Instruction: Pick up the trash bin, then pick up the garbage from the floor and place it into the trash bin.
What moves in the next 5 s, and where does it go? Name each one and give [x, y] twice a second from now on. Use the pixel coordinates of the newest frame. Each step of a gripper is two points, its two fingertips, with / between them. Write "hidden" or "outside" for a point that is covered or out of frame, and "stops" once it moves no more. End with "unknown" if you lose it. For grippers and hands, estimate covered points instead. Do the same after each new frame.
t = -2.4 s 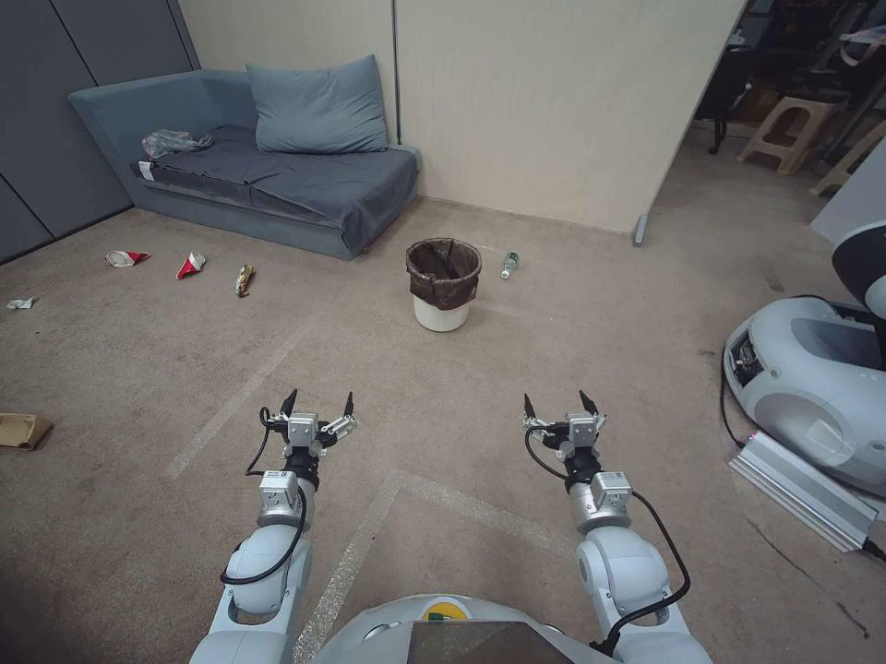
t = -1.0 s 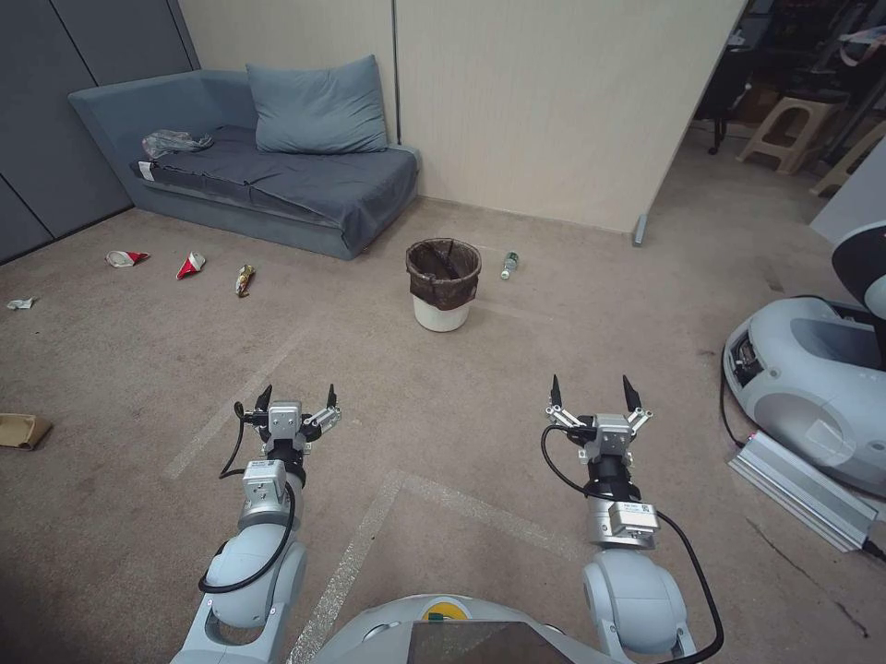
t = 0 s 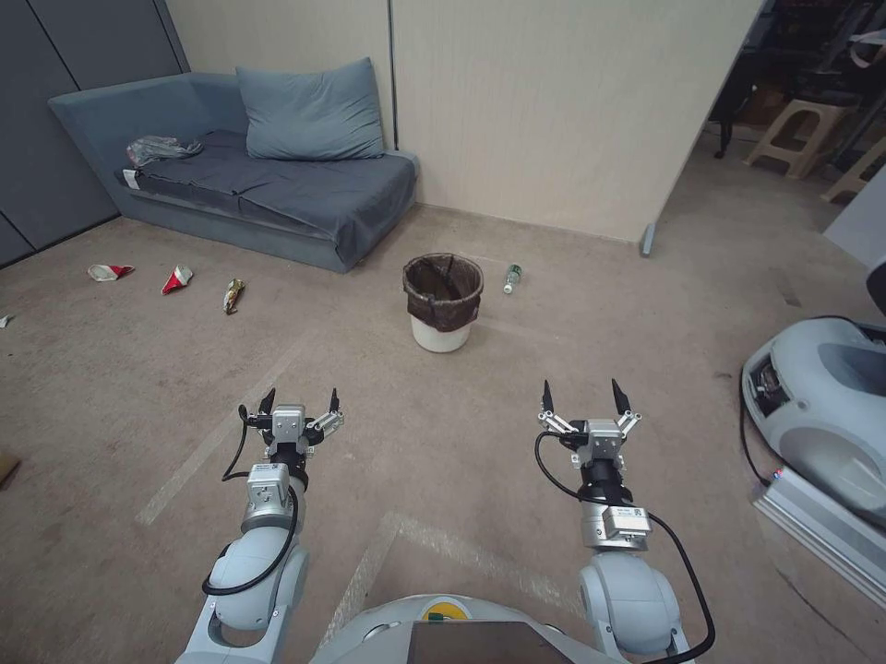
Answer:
white trash bin with dark liner: [443, 302] [445, 352] [449, 424] [451, 450] [451, 458] [451, 458] [451, 458] [453, 460] [460, 478] [458, 486] [443, 434]
clear plastic bottle with green label: [512, 278] [523, 315] [536, 363] [541, 379] stops
gold snack wrapper: [233, 295] [206, 336] [170, 392] [159, 410] stops
robot's left gripper: [278, 389]/[337, 388] [279, 390]/[339, 390] [289, 393]/[348, 392] [289, 398]/[348, 398] [328, 422]/[382, 424] [372, 451]/[421, 447] [383, 461]/[428, 457] [398, 461]/[426, 458] [412, 469]/[416, 468] [413, 468]/[416, 468] [396, 419]/[400, 419]

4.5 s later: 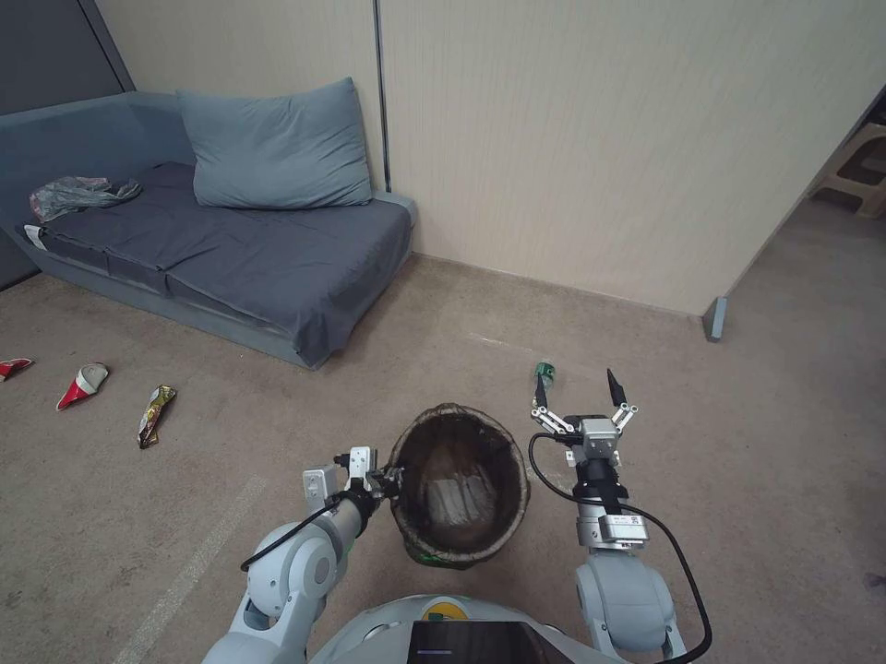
white trash bin with dark liner: [458, 486] [443, 434] [433, 421] [433, 425] [432, 427] [433, 429] stops
clear plastic bottle with green label: [543, 383] [543, 383] [543, 383] [544, 387] [558, 434] [567, 464] [576, 494] stops
gold snack wrapper: [156, 415] [156, 415] [156, 415] [152, 421] [118, 474] [94, 511] [71, 548] stops
robot's left gripper: [413, 468]/[416, 468] [396, 419]/[400, 419] [373, 390]/[377, 390] [373, 390]/[377, 390] [373, 392]/[377, 393] stops
robot's right gripper: [606, 376]/[540, 380] [613, 376]/[545, 377] [622, 371]/[554, 369] [620, 372]/[553, 370] [619, 372]/[553, 370] [619, 371]/[552, 370] [622, 380]/[556, 376] [627, 394]/[563, 387] [625, 409]/[564, 404] [634, 435]/[575, 434] [648, 475]/[593, 477]

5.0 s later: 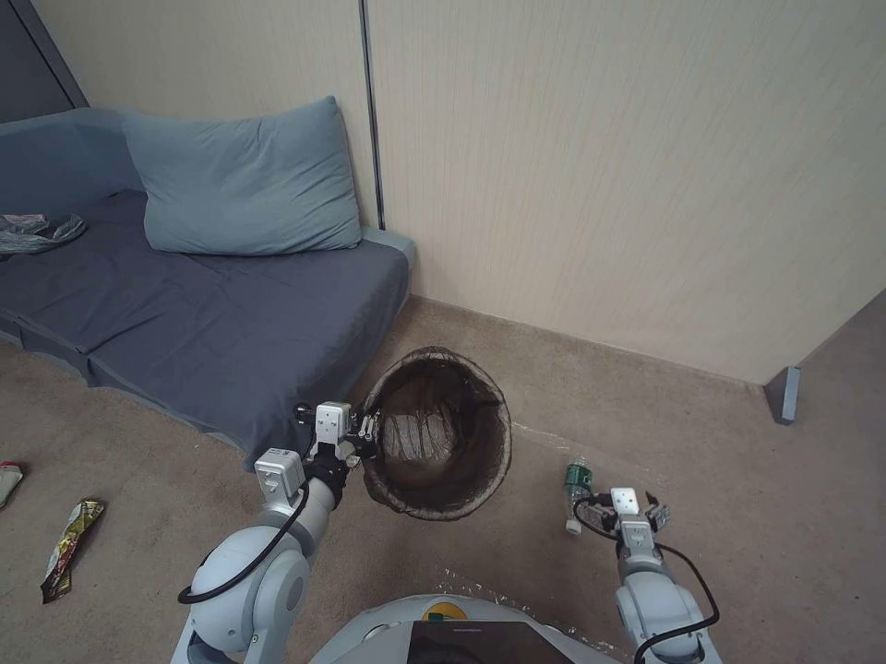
white trash bin with dark liner: [436, 434] [437, 441] [437, 447] [435, 450] [435, 454] [436, 457] [435, 465] [435, 463] [436, 460] stops
clear plastic bottle with green label: [576, 494] [576, 494] [576, 494] [576, 494] [576, 494] [576, 494] [578, 493] [582, 491] [589, 443] [551, 386] [473, 386]
robot's left gripper: [377, 396]/[381, 396] [384, 400]/[388, 401] [383, 408]/[387, 408] [382, 411]/[386, 411] [383, 414]/[387, 415] [383, 417]/[387, 418] [382, 423]/[386, 424] [381, 422]/[385, 422] [382, 419]/[387, 420] stops
robot's right gripper: [648, 475]/[593, 477] [628, 527]/[576, 523] [615, 527]/[565, 522] [613, 517]/[564, 512] [608, 509]/[560, 505] [599, 504]/[561, 501] [594, 507]/[565, 504] [586, 507]/[571, 506] [591, 475]/[575, 473] [581, 342]/[560, 347] [477, 386]/[459, 403]

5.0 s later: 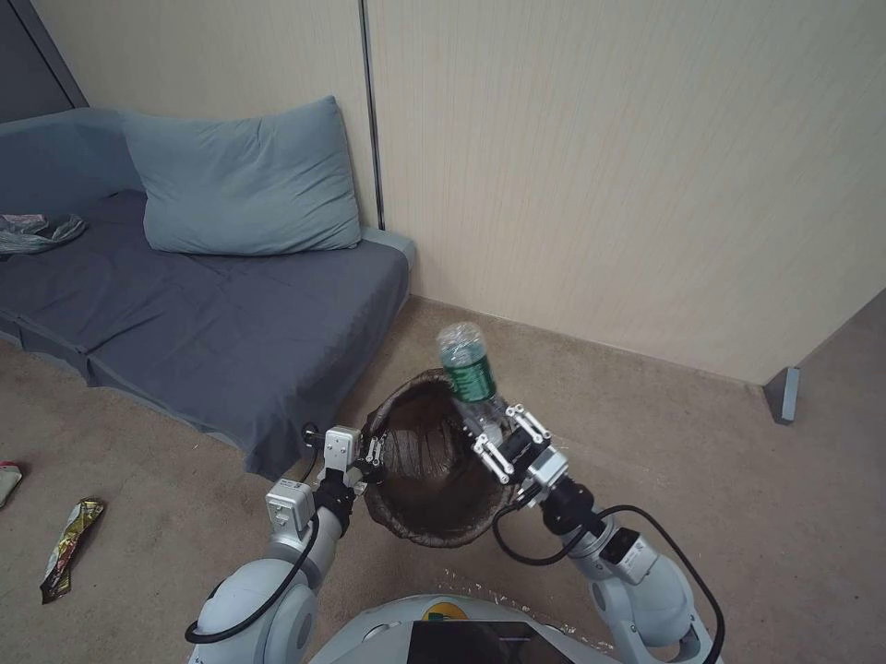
white trash bin with dark liner: [440, 458] [442, 456] [442, 456] [439, 455] [433, 452] [428, 444] [422, 440] [421, 441] [424, 444] [426, 448] [424, 452]
clear plastic bottle with green label: [473, 386] [436, 416] [432, 443] [428, 479] [426, 473] [422, 463] [416, 458] [416, 459] [419, 464] [422, 469] [420, 472]
gold snack wrapper: [71, 548] [71, 548] [71, 548] [71, 548] [71, 548] [71, 548] [71, 548] [96, 526] [140, 490] [183, 454] [267, 405]
robot's left gripper: [387, 417]/[391, 417] [388, 415]/[392, 416] [387, 415]/[392, 416] [386, 414]/[390, 415] [383, 412]/[387, 413] [376, 407]/[380, 407] [369, 402]/[373, 403] [370, 403]/[374, 403] [373, 407]/[377, 407] stops
robot's right gripper: [477, 386]/[459, 403] [441, 417]/[426, 434] [446, 419]/[413, 457] [459, 415]/[412, 467] [495, 379]/[440, 428] [644, 344]/[572, 343] [644, 389]/[577, 384] [637, 386]/[571, 382] [638, 383]/[572, 379] stops

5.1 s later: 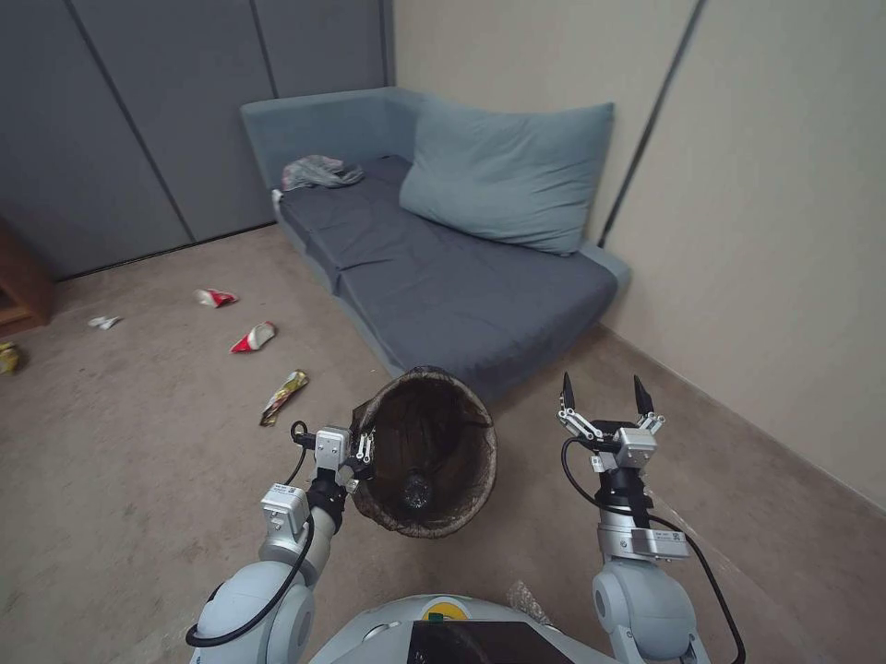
white trash bin with dark liner: [424, 452] [425, 451] [426, 451] [426, 450] [422, 447] [418, 443] stops
clear plastic bottle with green label: [419, 473] [421, 472] [422, 472] [421, 471] [418, 468] [413, 463] stops
gold snack wrapper: [284, 396] [357, 375] [420, 364] [484, 368] [533, 379] [569, 390] [575, 408] [581, 426] [585, 440] [588, 447] [590, 450]
robot's right gripper: [635, 378]/[568, 375] [635, 379]/[569, 375] [634, 379]/[568, 375] [633, 379]/[567, 376] [634, 379]/[567, 376] [638, 381]/[571, 377] [634, 381]/[568, 376] [630, 381]/[565, 376] [624, 380]/[561, 376] [630, 375]/[564, 372] [640, 369]/[581, 356]

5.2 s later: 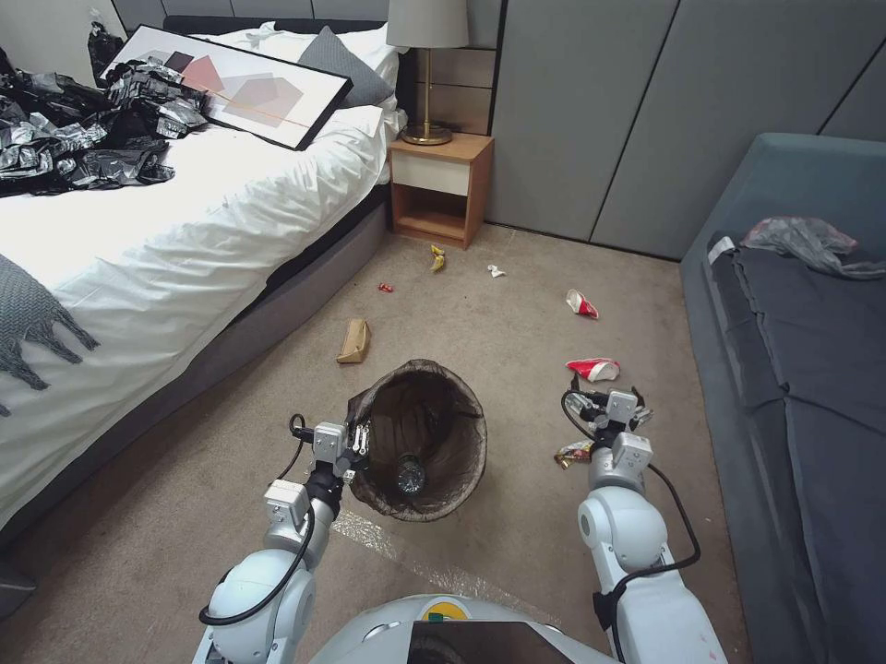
gold snack wrapper: [590, 450] [590, 450] [590, 450] [590, 450] [590, 450] [590, 450] [592, 448] [594, 447] [592, 441] [597, 427] [604, 408]
robot's left gripper: [370, 403]/[374, 403] [370, 405]/[374, 406] [371, 406]/[375, 407] [371, 408]/[375, 408] [370, 411]/[374, 412] [370, 413]/[374, 414] [371, 415]/[375, 416] [372, 416]/[376, 416] stops
robot's right gripper: [632, 389]/[577, 375] [613, 427]/[565, 412] [607, 446]/[560, 430] [602, 451]/[557, 435] [597, 440]/[556, 423] [606, 458]/[565, 441] [604, 463]/[564, 446] [598, 460]/[571, 449] [589, 455]/[582, 453] [587, 451]/[587, 451] [580, 347]/[580, 347]

